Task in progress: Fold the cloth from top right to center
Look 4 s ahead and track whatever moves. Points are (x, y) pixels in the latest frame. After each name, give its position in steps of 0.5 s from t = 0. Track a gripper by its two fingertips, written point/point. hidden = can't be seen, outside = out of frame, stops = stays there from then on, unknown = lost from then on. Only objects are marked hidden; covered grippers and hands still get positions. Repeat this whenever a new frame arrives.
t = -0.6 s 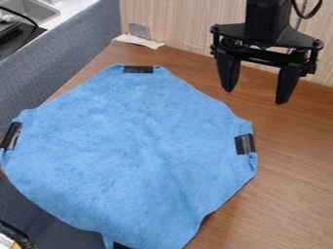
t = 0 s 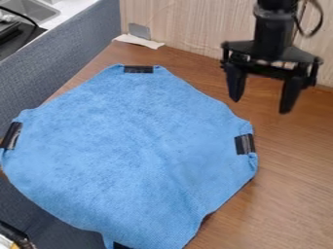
black robot gripper: (236, 101)/(283, 113) (238, 116)/(274, 124) (240, 132)/(265, 135) (242, 147)/(256, 146) (227, 132)/(237, 131) (207, 109)/(216, 110) (188, 99)/(201, 100) (170, 107)/(194, 109) (152, 115)/(187, 119)

